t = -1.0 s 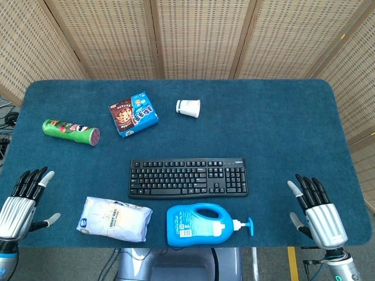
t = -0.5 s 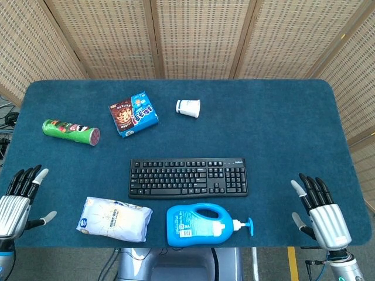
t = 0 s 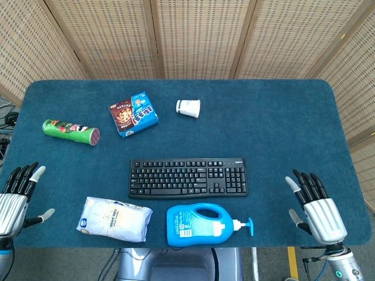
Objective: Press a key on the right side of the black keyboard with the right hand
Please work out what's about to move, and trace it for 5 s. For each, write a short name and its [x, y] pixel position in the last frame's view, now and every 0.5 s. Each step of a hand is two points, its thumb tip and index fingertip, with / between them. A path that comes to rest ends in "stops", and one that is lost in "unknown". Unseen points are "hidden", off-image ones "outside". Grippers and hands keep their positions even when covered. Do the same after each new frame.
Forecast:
right robot hand: [290, 210]/[287, 177] [284, 208]/[278, 175] [272, 204]/[261, 175] [259, 200]/[244, 178] [247, 198]/[233, 179] [237, 196]/[226, 182] [236, 196]/[226, 183] [237, 196]/[227, 183] stops

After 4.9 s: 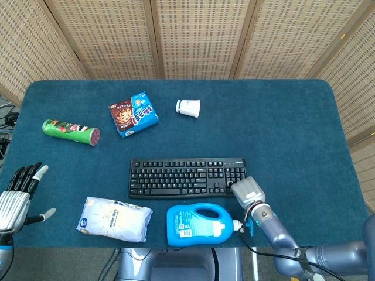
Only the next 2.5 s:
right robot hand: [238, 197]/[229, 183] [238, 197]/[229, 184] [237, 198]/[227, 185] [240, 195]/[229, 180] [253, 184]/[238, 157] [291, 196]/[288, 160]

